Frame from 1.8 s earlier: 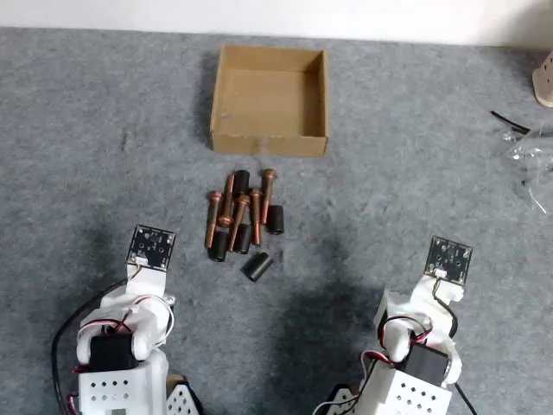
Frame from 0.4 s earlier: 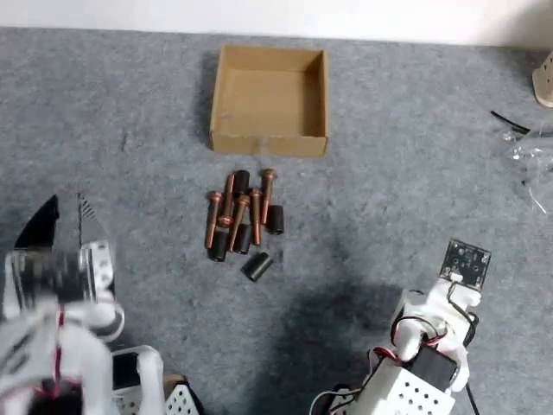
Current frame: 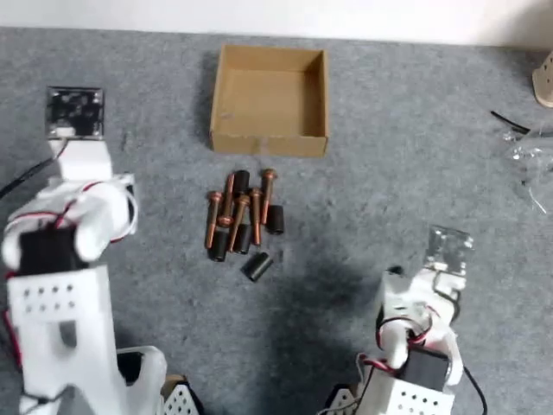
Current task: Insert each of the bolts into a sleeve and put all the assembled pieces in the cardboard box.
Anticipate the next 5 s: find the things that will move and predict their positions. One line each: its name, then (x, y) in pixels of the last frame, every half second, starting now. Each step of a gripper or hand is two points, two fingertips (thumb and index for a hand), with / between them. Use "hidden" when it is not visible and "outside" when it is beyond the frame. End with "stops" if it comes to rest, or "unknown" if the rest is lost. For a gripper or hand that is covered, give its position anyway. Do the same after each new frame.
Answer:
left gripper: (99, 192)/(117, 192) (130, 206)/(145, 207) (132, 220)/(148, 220) (130, 221)/(146, 220) (128, 222)/(143, 220) (126, 222)/(142, 220) (126, 222)/(142, 220) (127, 224)/(142, 221) (127, 224)/(143, 221) (135, 222)/(151, 220) (145, 219)/(161, 219)
right gripper: (394, 269)/(418, 275) (373, 242)/(403, 243) (302, 213)/(328, 209) (288, 215)/(313, 211) (274, 216)/(298, 214) (264, 217)/(287, 215) (272, 213)/(295, 214) (268, 218)/(291, 217) (265, 220)/(285, 219) (273, 219)/(291, 218) (282, 217)/(300, 216)

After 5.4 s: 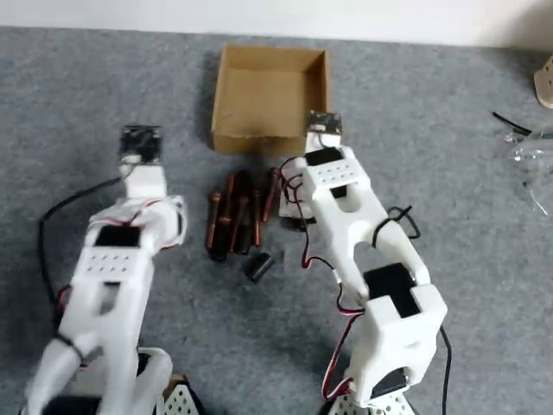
black sleeve: (298, 219) (301, 216) (302, 216) (302, 216) (302, 216) (301, 214) (300, 211) (298, 209) (288, 212) (280, 218) (268, 229)
copper bolt: (212, 219) (212, 219) (212, 219) (210, 219) (207, 220) (197, 213) (185, 204) (173, 195) (163, 167) (179, 149) (202, 159)
left gripper: (153, 217)/(168, 218) (189, 208)/(205, 210) (203, 210)/(218, 213) (205, 211)/(218, 214) (206, 211)/(216, 214) (196, 204)/(205, 207) (183, 196)/(193, 199) (170, 188)/(180, 190) (159, 161)/(173, 161) (173, 144)/(191, 143) (194, 153)/(218, 151)
right gripper: (289, 215)/(307, 215) (292, 213)/(310, 213) (294, 213)/(311, 213) (294, 213)/(311, 213) (294, 213)/(311, 213) (292, 211)/(310, 210) (290, 209)/(309, 208) (288, 207)/(308, 205) (278, 210)/(297, 205) (270, 217)/(290, 209) (259, 226)/(278, 217)

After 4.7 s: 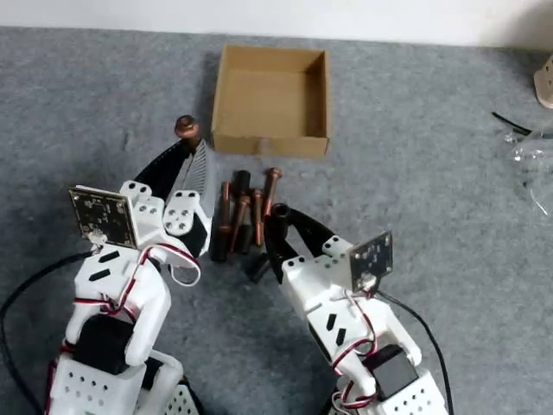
black sleeve: (278, 220) (262, 234) (258, 237) (261, 234) (261, 235) (259, 237) (257, 241) (256, 242) hidden hidden (256, 242)
copper bolt: (191, 145) (210, 169) (236, 192) (238, 199) (236, 198) (236, 195) (242, 200) (244, 206) (248, 214) (254, 238) (257, 242)
left gripper: (184, 140)/(203, 140) (200, 162)/(227, 159) (228, 183)/(253, 184) (233, 194)/(253, 196) (232, 194)/(251, 195) (231, 191)/(250, 192) (236, 197)/(255, 198) (239, 203)/(257, 204) (244, 212)/(261, 214) (241, 218)/(281, 226) (210, 215)/(273, 227)
right gripper: (268, 219)/(289, 210) (253, 231)/(270, 221) (251, 233)/(267, 226) (254, 231)/(270, 223) (254, 231)/(270, 223) (251, 234)/(267, 226) (249, 238)/(265, 229) stops

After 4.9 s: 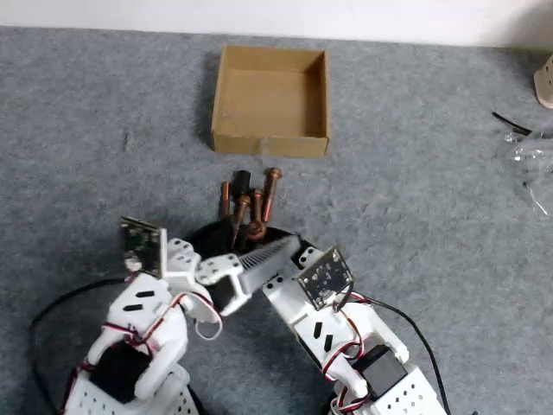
black sleeve: (256, 242) (256, 242) (270, 234) (283, 227) (305, 122) (302, 81) hidden hidden hidden hidden hidden
copper bolt: (257, 242) (257, 242) (271, 235) (284, 227) (305, 124) (302, 84) hidden hidden hidden hidden (303, 110)
left gripper: (226, 221)/(298, 238) (147, 191)/(172, 182) (156, 193)/(171, 189) (164, 195)/(169, 195) (164, 195)/(169, 195) (163, 191)/(168, 192) stops
right gripper: (248, 239)/(265, 229) (248, 239)/(265, 229) (261, 233)/(279, 223) (273, 227)/(292, 218) (295, 124)/(314, 118) (292, 84)/(311, 79) (292, 94)/(311, 89) (293, 104)/(311, 100) (291, 111)/(313, 106) (287, 116)/(315, 110) (283, 121)/(318, 113)
human hand: outside outside outside outside outside (347, 401)/(332, 405) (376, 406)/(363, 407) (405, 411)/(395, 409) outside outside outside

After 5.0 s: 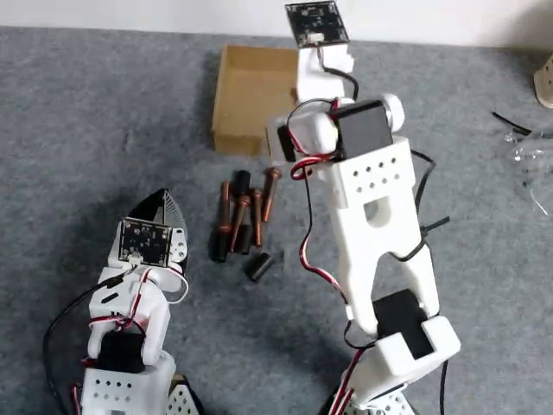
right gripper: (283, 121)/(318, 113) (297, 165)/(340, 155) (295, 219)/(338, 209) (260, 281)/(294, 268) (243, 291)/(277, 280) (245, 272)/(278, 271) (246, 263)/(276, 267) (247, 259)/(275, 267) (250, 252)/(276, 264) (252, 252)/(276, 265) (254, 254)/(274, 267)

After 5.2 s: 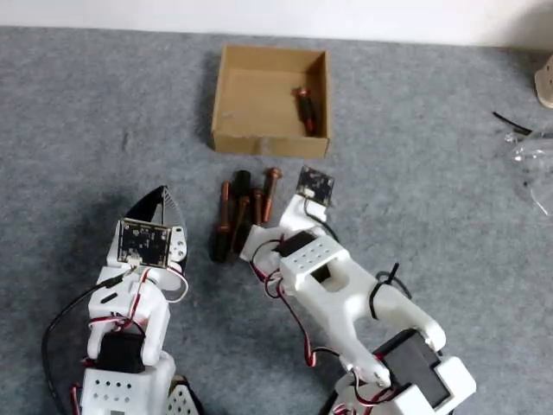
left gripper: (162, 186)/(168, 187) (162, 186)/(168, 187) (162, 186)/(168, 187) (163, 191)/(168, 192) (159, 180)/(165, 181) (189, 188)/(200, 191) (198, 194)/(211, 198) (208, 200)/(221, 204) (214, 203)/(229, 207) (210, 206)/(225, 209) (208, 210)/(221, 213)
right gripper: (254, 255)/(273, 267) (256, 256)/(272, 267) (258, 255)/(273, 266) (274, 246)/(289, 258) (295, 237)/(311, 247) (296, 242)/(313, 252) (297, 242)/(315, 252) stops

